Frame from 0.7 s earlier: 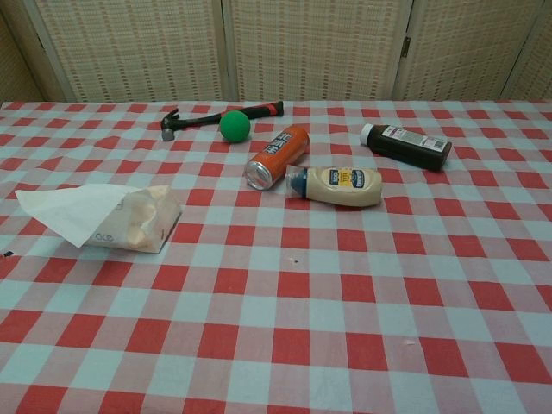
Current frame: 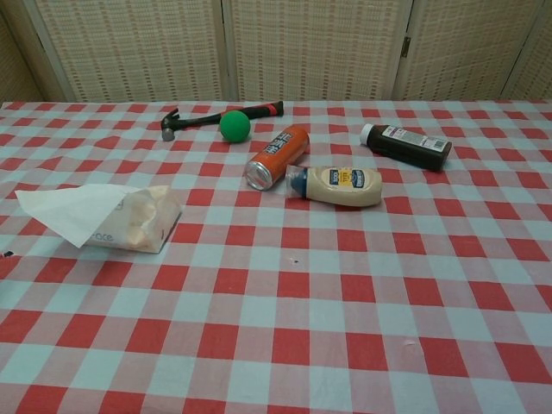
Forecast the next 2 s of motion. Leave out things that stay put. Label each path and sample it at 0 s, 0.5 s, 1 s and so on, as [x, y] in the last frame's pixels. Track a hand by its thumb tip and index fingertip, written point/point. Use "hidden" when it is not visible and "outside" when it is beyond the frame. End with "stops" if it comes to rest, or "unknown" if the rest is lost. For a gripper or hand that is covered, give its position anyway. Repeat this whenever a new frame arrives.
white tissue sheet: [77, 210] [80, 211] [94, 203] [60, 201] hidden
five-fingered robot hand: outside [37, 243]/[66, 200] [63, 222]/[78, 204] [15, 190]/[23, 185] outside

